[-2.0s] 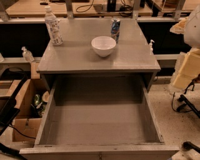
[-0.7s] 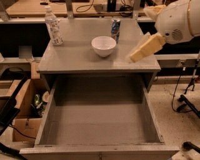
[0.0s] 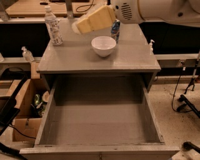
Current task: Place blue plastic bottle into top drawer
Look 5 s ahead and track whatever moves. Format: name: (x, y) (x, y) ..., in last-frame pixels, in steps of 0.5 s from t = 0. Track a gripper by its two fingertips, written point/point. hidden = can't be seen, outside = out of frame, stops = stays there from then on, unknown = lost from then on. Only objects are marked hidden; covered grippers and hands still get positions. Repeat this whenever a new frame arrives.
clear plastic water bottle: (53, 28) (53, 28) (53, 28) (53, 28) (53, 28) (53, 28) (53, 28) (53, 27) (53, 27) (53, 27) (55, 23)
robot gripper with yellow fingers: (74, 28)/(95, 0) (76, 32)/(98, 0) (68, 34)/(94, 0) (62, 34)/(90, 2) (56, 34)/(83, 6) (50, 33)/(75, 11) (45, 30)/(66, 14) (45, 29)/(62, 17) (46, 27)/(58, 21) (46, 27)/(58, 21) (48, 23)/(60, 17)

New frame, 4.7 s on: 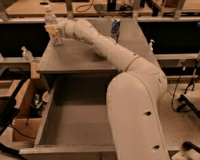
clear plastic water bottle: (53, 27) (56, 21) (59, 15) (65, 14) (73, 21) (76, 40) (77, 48) (78, 54) (82, 74) (84, 87) (81, 95)
robot gripper with yellow fingers: (46, 27)/(57, 21) (49, 21)/(61, 15) (51, 15)/(64, 8) (56, 13)/(69, 6) (65, 23)/(77, 13) (67, 43)/(79, 32) (68, 52)/(79, 40) (69, 57)/(80, 46) (77, 79)/(84, 66) (80, 93)/(86, 79) (78, 102)/(83, 87)

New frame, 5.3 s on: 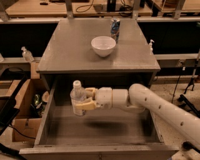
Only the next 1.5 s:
clear plastic water bottle: (78, 99) (74, 107) (73, 109) (73, 109)
robot gripper with yellow fingers: (76, 106)/(80, 91) (72, 113)/(76, 98) (70, 115)/(75, 101) (70, 115)/(75, 101)

